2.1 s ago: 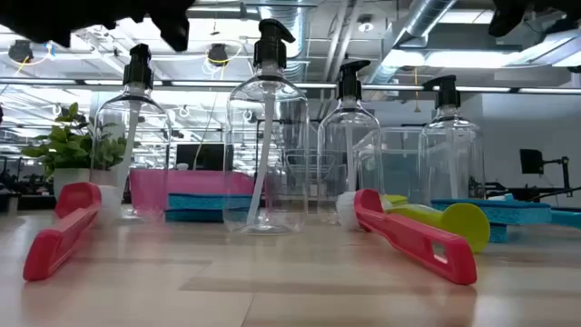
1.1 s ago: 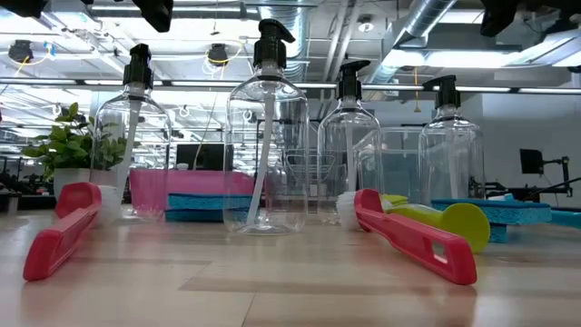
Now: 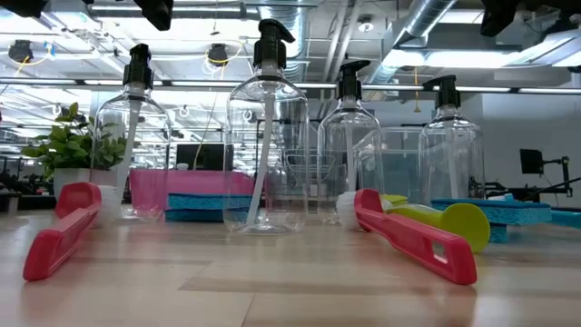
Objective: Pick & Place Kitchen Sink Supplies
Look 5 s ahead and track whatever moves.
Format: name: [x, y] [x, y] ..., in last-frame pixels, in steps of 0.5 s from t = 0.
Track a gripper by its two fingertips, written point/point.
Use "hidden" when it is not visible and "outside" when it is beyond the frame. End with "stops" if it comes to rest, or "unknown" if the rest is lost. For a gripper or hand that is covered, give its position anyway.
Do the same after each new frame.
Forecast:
robot's right gripper: outside [450, 7]/[439, 20] [450, 30]/[439, 42] [442, 37]/[435, 44] [441, 33]/[434, 41] [440, 32]/[434, 40] [459, 44]/[447, 57] [515, 103]/[504, 120] [527, 155]/[531, 165] [530, 191]/[534, 194] [537, 207]/[539, 206]

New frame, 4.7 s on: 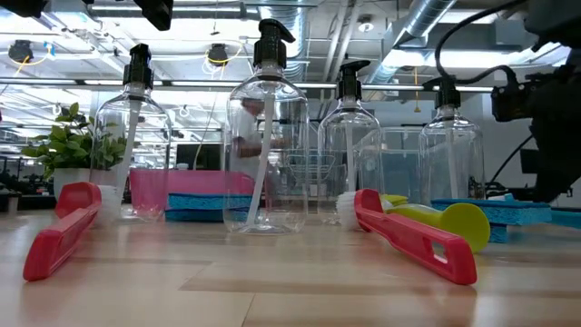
blue dish brush: [547, 213] [547, 213] [542, 213] [541, 213] [542, 213] [557, 205] [560, 168] [543, 70] [487, 10] [426, 7] [395, 27]
robot's right gripper: [534, 198]/[537, 200] [541, 213]/[543, 212] [549, 227]/[550, 222] [570, 231]/[570, 230] [578, 233]/[576, 231] outside outside outside outside outside [389, 13]/[392, 14]

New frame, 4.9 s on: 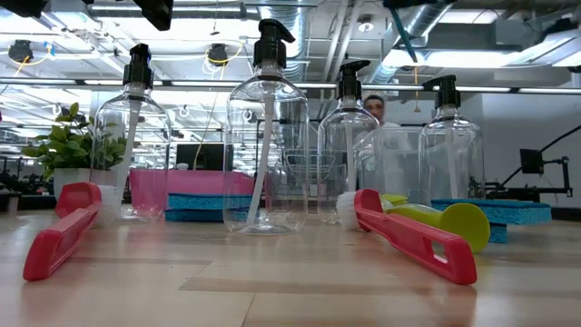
blue dish brush: [396, 18] [394, 61] [392, 104] [396, 133] [401, 157] [403, 170] stops
robot's right gripper: [387, 3]/[390, 4] [392, 49]/[395, 49] [387, 109]/[390, 108] [396, 141]/[398, 140] [397, 144]/[404, 141] [391, 126]/[400, 123] [394, 57]/[402, 60] [395, 21]/[396, 28] [411, 1]/[407, 14] outside/[424, 5] outside

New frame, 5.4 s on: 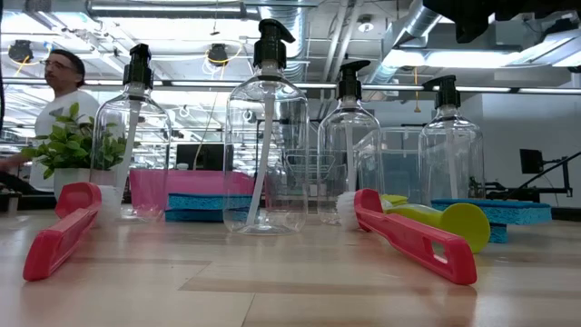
robot's left gripper: outside outside outside outside [172, 43]/[134, 29] [149, 71]/[106, 55] [130, 170]/[81, 175] [120, 174]/[64, 182] [127, 186]/[75, 198] [124, 224]/[71, 243] [65, 232]/[57, 234]

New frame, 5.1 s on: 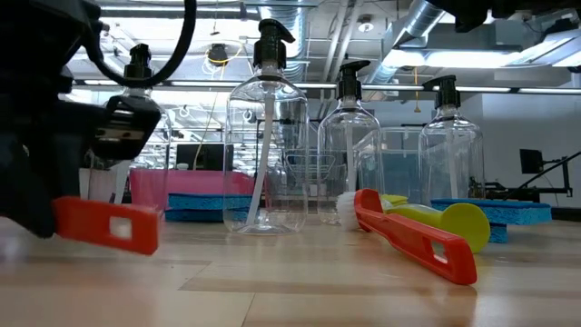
red dish brush: [65, 216] [57, 189] [62, 162] [65, 101] [68, 0] hidden [217, 0] [256, 4] stops
clear pump bottle: [267, 138] [267, 138] [267, 138] [267, 138] [267, 138] [267, 138] [268, 138] [278, 137] stops
robot's left gripper: [68, 224]/[59, 226] [80, 204]/[65, 207] [92, 171]/[78, 172] [99, 42]/[87, 38] outside outside outside outside stops

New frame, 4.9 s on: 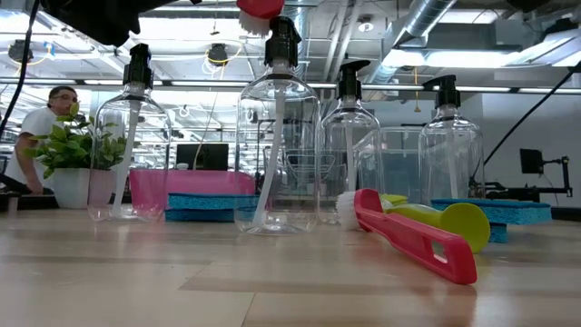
red dish brush: [256, 4] [258, 5] [259, 7] [259, 4] [259, 3] [309, 9] [366, 31] [401, 86] [405, 122] [403, 168] [403, 174]
robot's right gripper: outside outside outside outside outside outside outside [390, 56]/[391, 55] [392, 83]/[396, 82] [391, 75]/[402, 74] outside/[392, 4]

